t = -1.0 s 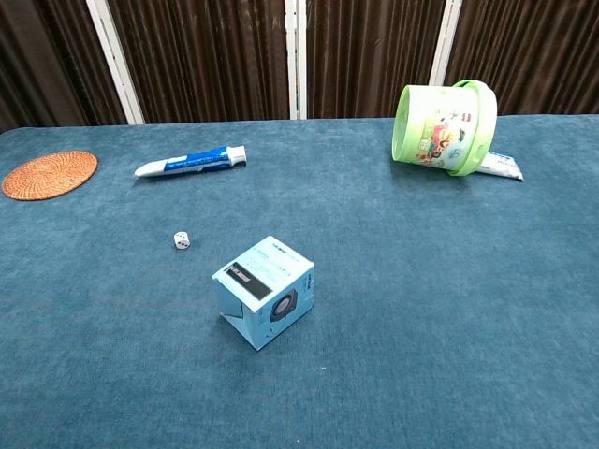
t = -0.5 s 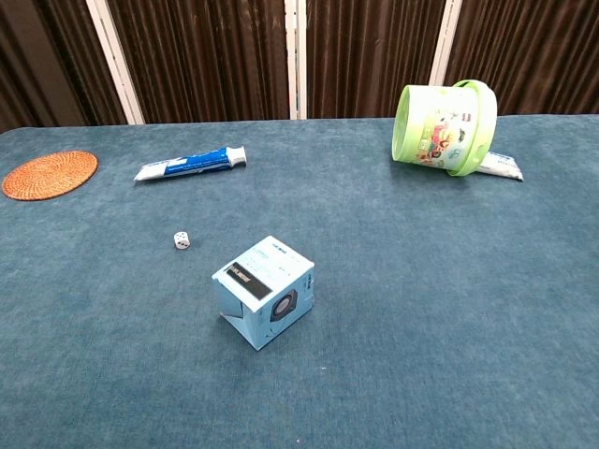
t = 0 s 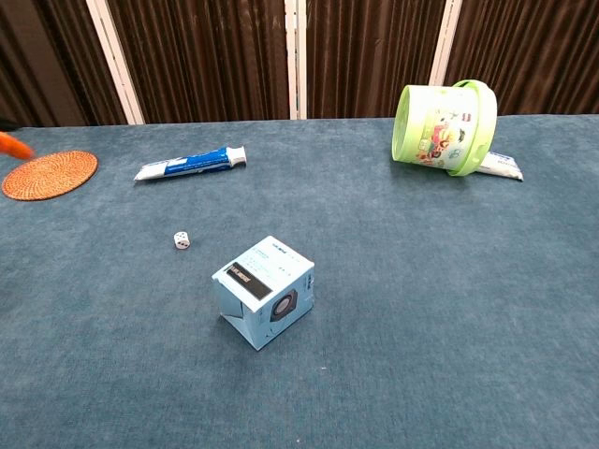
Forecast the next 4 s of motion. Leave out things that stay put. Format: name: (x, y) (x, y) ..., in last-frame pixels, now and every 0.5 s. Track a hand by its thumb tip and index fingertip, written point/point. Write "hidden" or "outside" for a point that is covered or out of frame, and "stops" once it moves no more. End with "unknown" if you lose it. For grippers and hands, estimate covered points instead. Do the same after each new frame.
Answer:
small white die: (182, 240) (182, 240) (182, 240) (182, 240) (180, 240) (177, 235) (183, 229) (189, 252) (193, 260)
robot hand: (0, 229)/(33, 154) (108, 231)/(146, 192) (144, 241)/(180, 210) (164, 249)/(199, 223) (171, 250)/(191, 234) (172, 240)/(183, 229) (164, 208)/(187, 184) (110, 192)/(161, 126) (58, 199)/(118, 100)

